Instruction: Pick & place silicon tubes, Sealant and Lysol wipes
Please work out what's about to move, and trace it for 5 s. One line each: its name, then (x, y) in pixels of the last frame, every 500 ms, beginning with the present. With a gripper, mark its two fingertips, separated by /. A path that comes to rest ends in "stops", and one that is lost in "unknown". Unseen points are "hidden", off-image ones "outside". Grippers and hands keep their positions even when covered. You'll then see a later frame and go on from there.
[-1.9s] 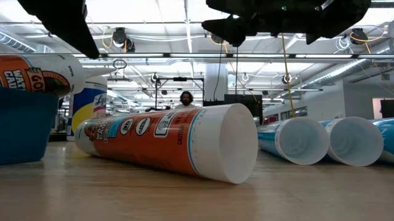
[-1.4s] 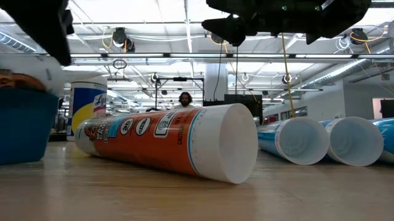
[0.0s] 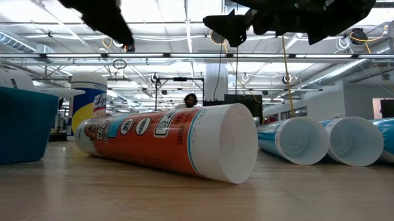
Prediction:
orange and white sealant tube: (169, 141) (172, 141) (175, 141) (200, 139) (231, 139) (234, 139) (217, 139) (200, 139) (201, 124) (206, 105) (203, 82)
blue and white silicone tube: (288, 140) (288, 140) (288, 140) (288, 140) (288, 140) (292, 140) (298, 140) (305, 141) stops
blue and white silicone tube: (340, 141) (340, 141) (340, 141) (340, 141) (340, 141) (343, 141) (349, 141) (355, 141) stops
robot's left gripper: (134, 45)/(131, 41) (138, 73)/(112, 66) (117, 94)/(116, 94) (160, 129)/(160, 129) (166, 88)/(165, 89) (161, 90)/(160, 91) (158, 97)/(157, 99) (154, 102)/(152, 105) (155, 103)/(153, 105) (155, 72)/(154, 73) (153, 39)/(151, 37)
robot's right gripper: outside/(203, 20) outside/(204, 25) outside/(204, 23) outside/(203, 20) (222, 7)/(206, 36) (236, 60)/(236, 84) (206, 111)/(233, 130) (205, 174)/(242, 182) (209, 148)/(223, 145) (218, 106)/(228, 104) (196, 77)/(203, 81)

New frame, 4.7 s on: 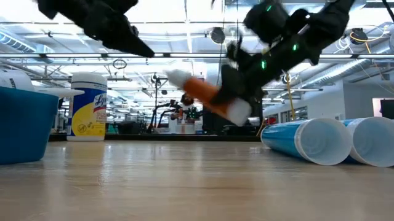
orange and white sealant tube: (208, 97) (200, 71) (191, 46) (190, 32) (189, 28) (189, 29) (129, 31) (69, 32) (38, 36) (39, 24) (33, 31)
orange and white sealant tube: (18, 87) (18, 87) (18, 87) (18, 87) (18, 87) (18, 87) (18, 87) (18, 87) (9, 83) stops
blue plastic bin: (26, 125) (26, 125) (26, 125) (26, 125) (26, 125) (26, 125) (26, 125) (26, 125) (17, 123) stops
robot's left gripper: (155, 57)/(154, 56) (156, 47)/(155, 44) (159, 34)/(158, 22) (161, 21)/(158, 3) (188, 17)/outside (193, 16)/outside (185, 14)/(183, 1) (118, 23)/(114, 6) (69, 55)/(63, 36) (80, 36)/(79, 12) (57, 59)/(59, 37)
robot's right gripper: (211, 99)/(219, 102) (192, 60)/(199, 66) (190, 51)/(197, 58) (187, 39)/(193, 47) (186, 37)/(192, 46) (186, 39)/(192, 48) (185, 37)/(193, 51) (184, 38)/(194, 57) (184, 41)/(195, 59) stops

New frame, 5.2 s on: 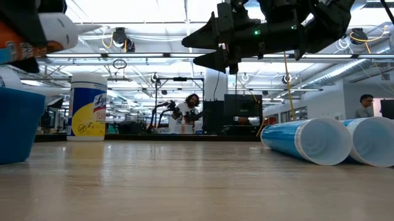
orange and white sealant tube: (30, 39) (20, 48) (17, 44) (14, 25) (13, 12) (40, 8) (30, 2) (7, 1) (12, 8) (7, 35) hidden
robot's left gripper: (41, 73)/(45, 51) (3, 91)/(10, 69) (3, 88)/(10, 65) (12, 69)/(2, 44) (51, 10)/outside outside outside outside outside outside outside

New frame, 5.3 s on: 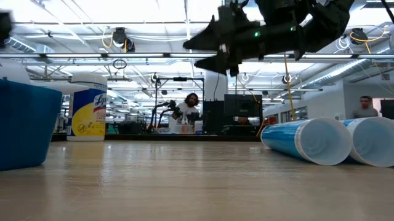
blue and white silicone tube: (306, 141) (306, 141) (306, 141) (306, 141) (303, 140) (288, 140) (255, 130) (196, 94) (254, 39) hidden hidden
robot's left gripper: (4, 54)/outside outside outside (139, 45)/(121, 30) (136, 53)/(123, 40) (136, 53)/(123, 40) (136, 53)/(123, 40) (136, 53)/(123, 41) (137, 49)/(123, 37) stops
robot's right gripper: (185, 46)/(195, 64) outside outside/(229, 11) (256, 67)/(273, 87) (272, 115)/(306, 126) (262, 151)/(299, 154) (249, 147)/(263, 146) (186, 98)/(197, 96) (199, 22)/(202, 36) outside outside

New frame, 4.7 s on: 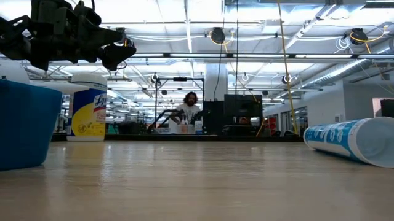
blue and white silicone tube: hidden hidden (392, 21) (392, 16) hidden hidden (392, 4) hidden hidden (383, 3) hidden
blue and white silicone tube: (356, 141) (356, 141) (356, 141) (356, 141) (356, 141) (356, 141) (356, 141) (340, 141) (327, 141) (326, 141) (335, 141)
clear plastic bin: hidden hidden hidden hidden hidden hidden hidden (387, 72) (387, 72) (384, 72) (389, 61)

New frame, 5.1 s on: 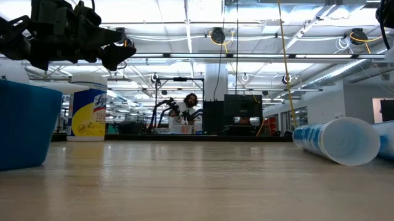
blue and white silicone tube: (337, 141) (329, 141) (328, 141) (329, 141) (333, 141) (334, 141) (334, 141) (334, 141) (334, 141) (334, 141) (324, 141)
blue and white silicone tube: (381, 140) (373, 141) stops
robot's right gripper: outside outside outside outside outside outside outside outside (302, 71)/(286, 90) (343, 95)/(313, 113) (333, 121)/(317, 117)

